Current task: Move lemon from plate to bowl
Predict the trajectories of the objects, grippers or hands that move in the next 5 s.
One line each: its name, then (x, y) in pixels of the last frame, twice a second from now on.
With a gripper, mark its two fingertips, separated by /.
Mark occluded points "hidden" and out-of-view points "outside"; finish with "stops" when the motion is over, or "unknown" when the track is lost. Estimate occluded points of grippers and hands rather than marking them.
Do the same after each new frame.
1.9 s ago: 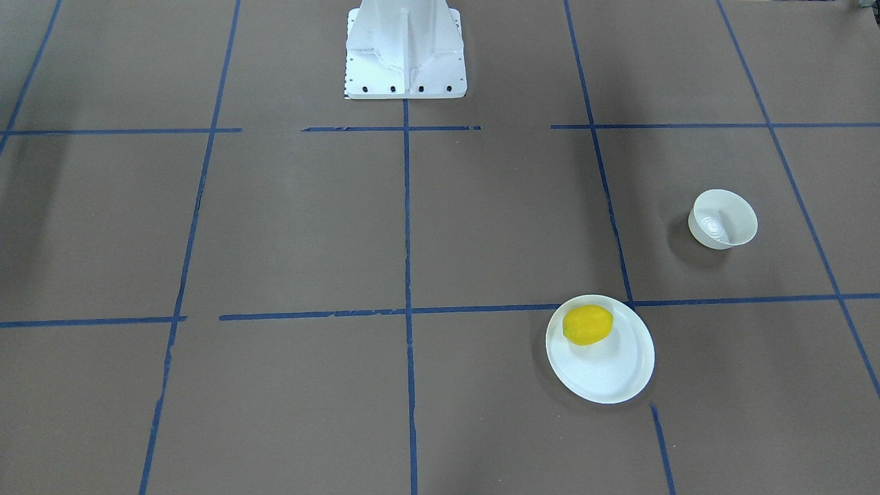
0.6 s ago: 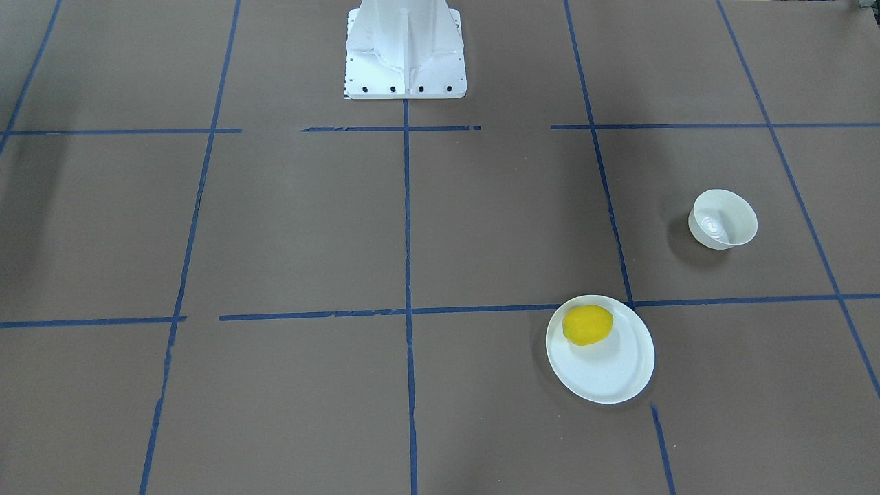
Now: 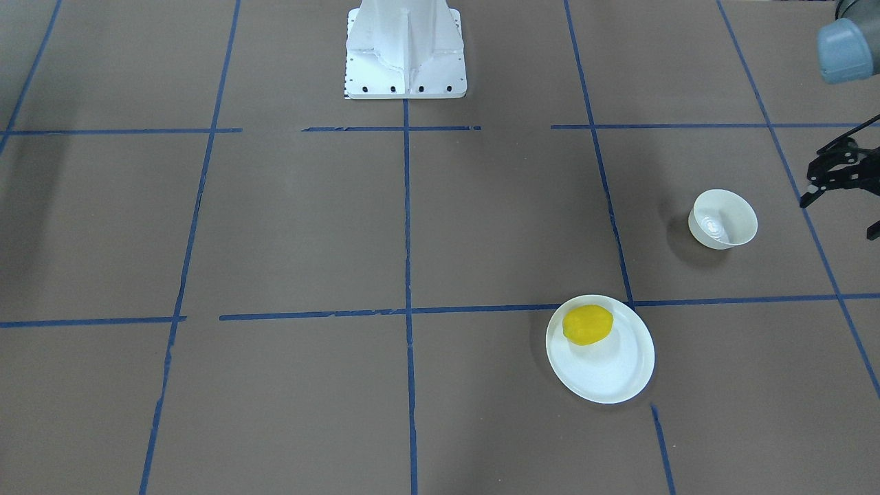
yellow lemon: (587, 325) (587, 325) (587, 325) (587, 325) (587, 325) (601, 327) (628, 330) (655, 332) (696, 275) (729, 232) (749, 207)
robot's left gripper: (864, 235)/(803, 206) (752, 272)/(700, 234) (659, 305)/(620, 262) (628, 345)/(593, 301) (609, 350)/(576, 307) (603, 345)/(576, 310) (625, 349)/(597, 321) (673, 332)/(634, 318) (707, 273)/(671, 277) (744, 209)/(712, 213) (763, 200)/(732, 204)

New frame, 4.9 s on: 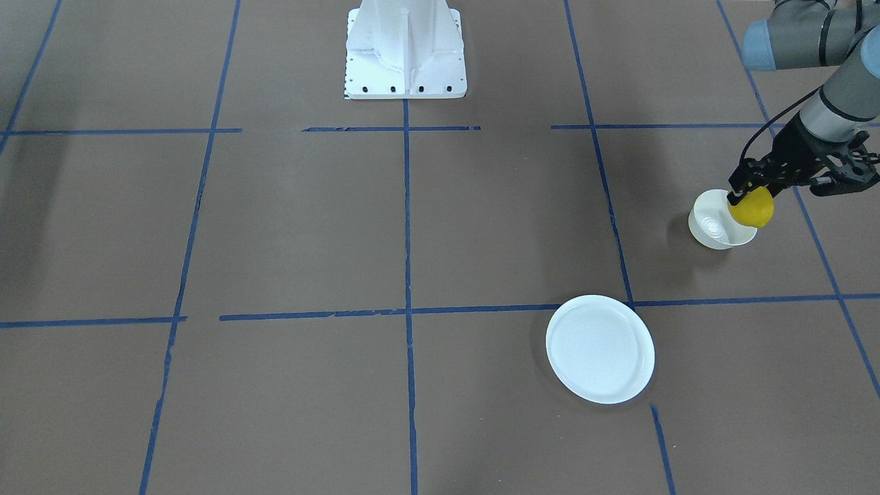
yellow lemon: (751, 206) (745, 208) (740, 211) (731, 212) stops
robot's left gripper: (761, 199)/(730, 203) (761, 205)/(731, 209) (750, 205)/(720, 209) (753, 204)/(713, 208) (755, 202)/(712, 205) (826, 204)/(775, 201) outside outside outside outside outside

